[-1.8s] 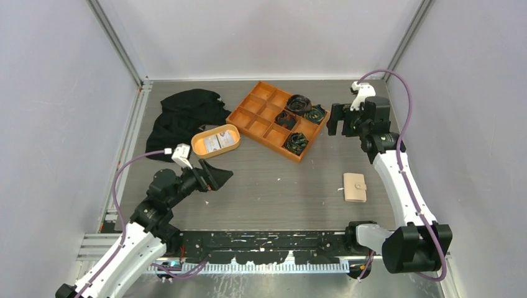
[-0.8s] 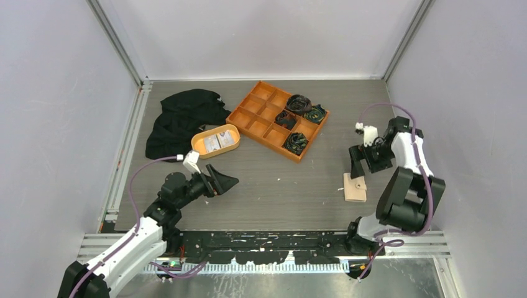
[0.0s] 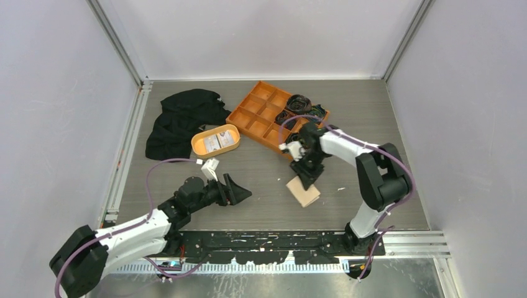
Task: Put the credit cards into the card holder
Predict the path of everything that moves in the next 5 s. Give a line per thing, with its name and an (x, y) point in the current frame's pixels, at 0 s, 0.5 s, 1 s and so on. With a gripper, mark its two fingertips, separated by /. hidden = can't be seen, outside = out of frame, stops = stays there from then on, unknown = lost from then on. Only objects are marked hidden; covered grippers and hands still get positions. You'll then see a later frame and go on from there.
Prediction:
beige card holder: (303, 191) (281, 199) (281, 200) (282, 200) (281, 201) (282, 201) (282, 199) (282, 198) (282, 200) (278, 204) (277, 197)
robot's left gripper: (240, 192)/(251, 192) (249, 194)/(260, 203) (257, 189)/(266, 196) (267, 189)/(271, 191) (269, 191)/(269, 191) (258, 187)/(266, 188) (261, 199)/(272, 203) (261, 200)/(275, 202) (262, 197)/(277, 200) (256, 200)/(265, 201) (258, 189)/(259, 189)
robot's right gripper: (305, 189)/(309, 185) (295, 199)/(295, 176) (291, 201)/(285, 190) (286, 198)/(281, 191) (284, 197)/(283, 197) (288, 195)/(288, 195) (281, 186)/(281, 186) (280, 186)/(280, 186) (280, 186)/(280, 186) (281, 186)/(281, 185) (286, 182)/(286, 182)

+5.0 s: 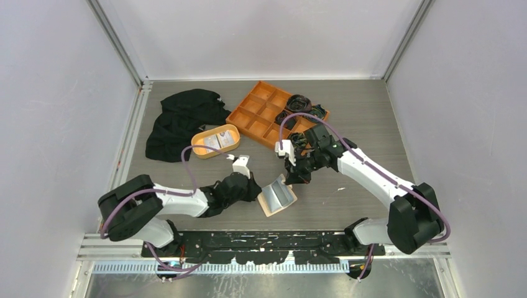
beige card holder: (277, 197) (284, 192) (289, 193) (292, 198) (293, 203) stops
robot's left gripper: (260, 188)/(260, 189) (271, 183)/(271, 184) (271, 184)/(272, 185) (274, 189)/(274, 189) (274, 192)/(275, 193) (276, 192)/(277, 192) (274, 193)/(274, 193) (273, 192)/(274, 193) (273, 192)/(274, 192) (271, 194)/(272, 194) (262, 192)/(268, 193)
robot's right gripper: (286, 182)/(286, 182) (292, 181)/(292, 181) (308, 174)/(308, 173) (305, 184)/(309, 160) (289, 210)/(289, 187) (283, 211)/(286, 190) (283, 210)/(287, 189) (282, 211)/(287, 191) (281, 212)/(286, 192) (282, 206)/(287, 192) (287, 201)/(291, 190)

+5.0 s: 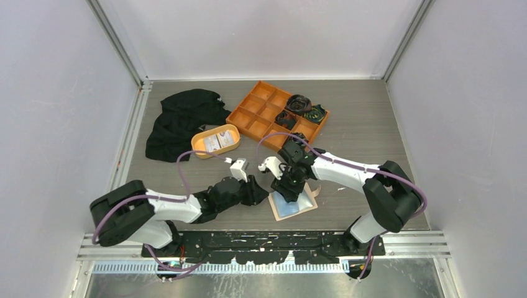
robot's left gripper: (262, 191)/(268, 193) (270, 197)/(270, 198) (277, 199)/(278, 199) (270, 199)/(270, 199) (266, 199)/(267, 199) (271, 199)/(272, 199) (276, 197)/(279, 198) (274, 197)/(283, 199) (278, 200)/(283, 201) (280, 200)/(285, 200) (282, 201)/(285, 202)
robot's right gripper: (287, 200)/(291, 190) (287, 195)/(294, 177) (284, 209)/(286, 190) (281, 210)/(285, 189) (281, 207)/(285, 189) (285, 201)/(289, 187) (291, 196)/(294, 179) (305, 206)/(304, 201) (299, 201)/(298, 197) stops

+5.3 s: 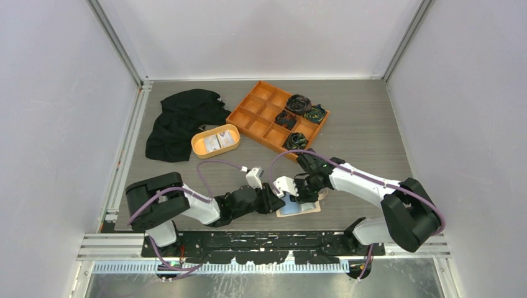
robot's left gripper: (280, 201)/(284, 202) (283, 202)/(287, 202) (287, 201)/(290, 201) (291, 198)/(295, 198) (303, 194)/(307, 194) (313, 195)/(318, 196) (319, 199)/(326, 202) (281, 192)/(295, 205) (288, 204)/(295, 208) (288, 202)/(296, 204) (291, 202)/(299, 204)
robot's right gripper: (300, 203)/(299, 199) (300, 203)/(299, 199) (300, 203)/(299, 199) (308, 185)/(309, 180) (317, 180)/(319, 176) (324, 172)/(326, 169) (317, 172)/(319, 168) (316, 190)/(316, 179) (310, 200)/(309, 194) stops

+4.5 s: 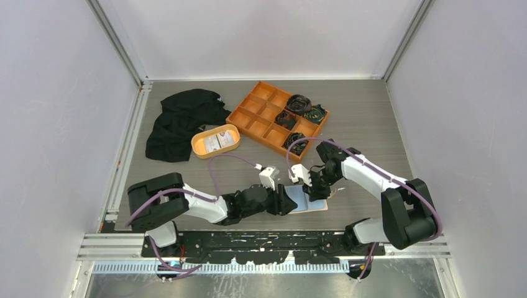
robot's left gripper: (289, 202)/(297, 204) (291, 202)/(299, 204) (295, 202)/(303, 204) (303, 199)/(310, 201) (304, 196)/(311, 197) (316, 193)/(325, 195) (315, 196)/(325, 200) (313, 195)/(322, 202) (285, 199)/(294, 204) stops
robot's right gripper: (310, 200)/(309, 196) (310, 200)/(310, 196) (310, 201)/(310, 197) (310, 200)/(310, 195) (315, 186)/(317, 181) (326, 188)/(328, 184) (317, 194)/(319, 191) (316, 182)/(320, 175) (311, 201)/(310, 193) stops

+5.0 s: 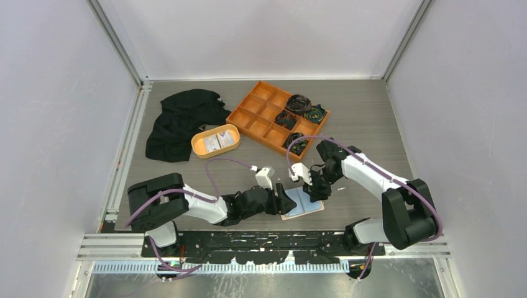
beige card holder: (301, 202) (304, 201) (307, 200) (311, 199) stops
robot's left gripper: (285, 202)/(296, 204) (289, 202)/(299, 203) (293, 201)/(301, 202) (299, 199)/(307, 200) (301, 196)/(309, 197) (304, 193)/(312, 194) (305, 192)/(312, 191) (306, 191)/(313, 190) (303, 192)/(311, 190) stops
robot's right gripper: (311, 201)/(310, 195) (311, 202)/(311, 197) (311, 203)/(311, 198) (312, 203)/(311, 198) (316, 192)/(318, 185) (328, 187)/(331, 182) (319, 205)/(317, 195) (312, 209)/(309, 202) (315, 207)/(313, 202) stops

